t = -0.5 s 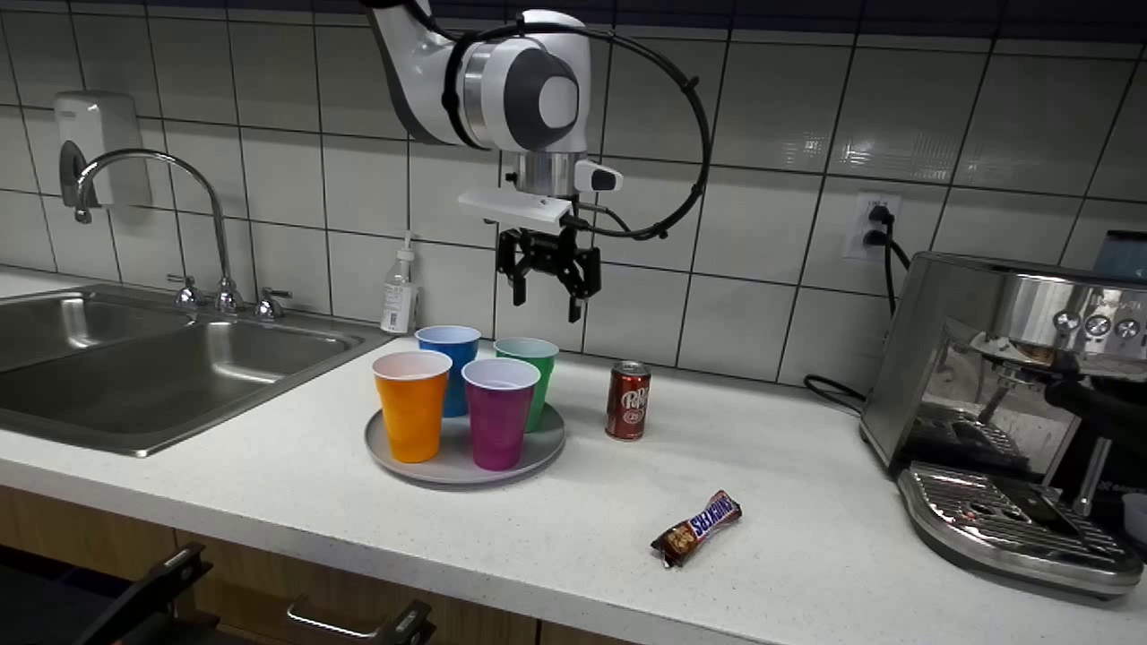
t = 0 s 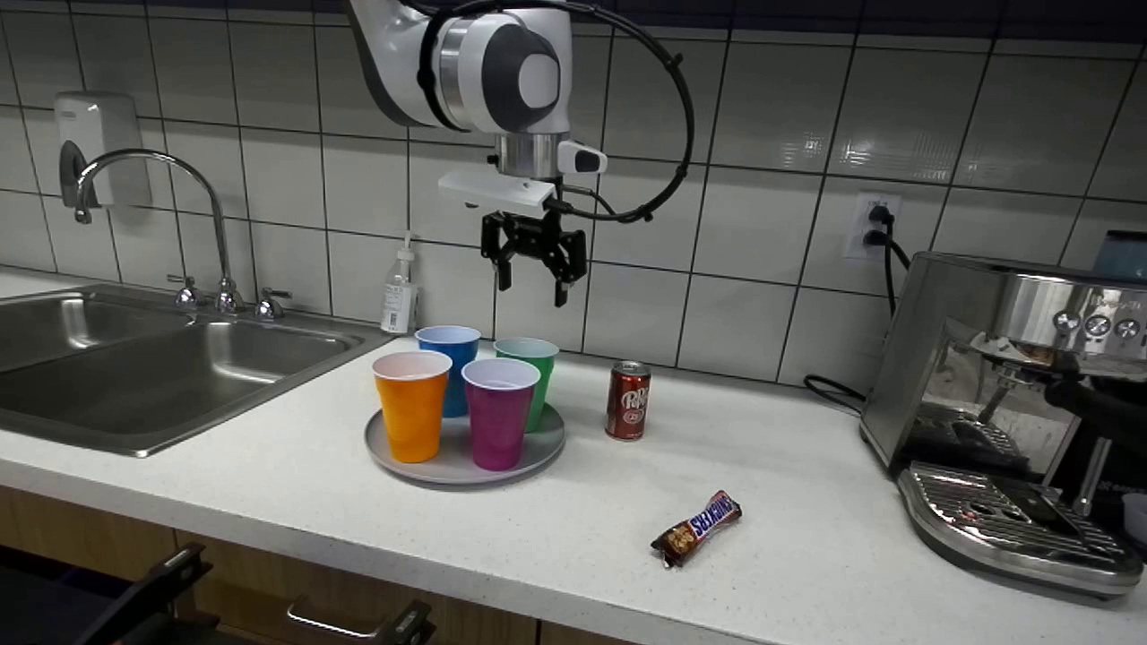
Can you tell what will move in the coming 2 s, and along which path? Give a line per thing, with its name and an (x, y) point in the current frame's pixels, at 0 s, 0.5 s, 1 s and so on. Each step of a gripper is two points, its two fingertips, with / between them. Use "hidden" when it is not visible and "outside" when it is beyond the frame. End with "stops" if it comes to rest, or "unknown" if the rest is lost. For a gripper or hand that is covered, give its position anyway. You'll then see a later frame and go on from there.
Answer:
gripper: (560, 305)/(507, 292) (534, 297)/(478, 284) (517, 281)/(458, 268) (504, 267)/(443, 254) (488, 257)/(425, 245)

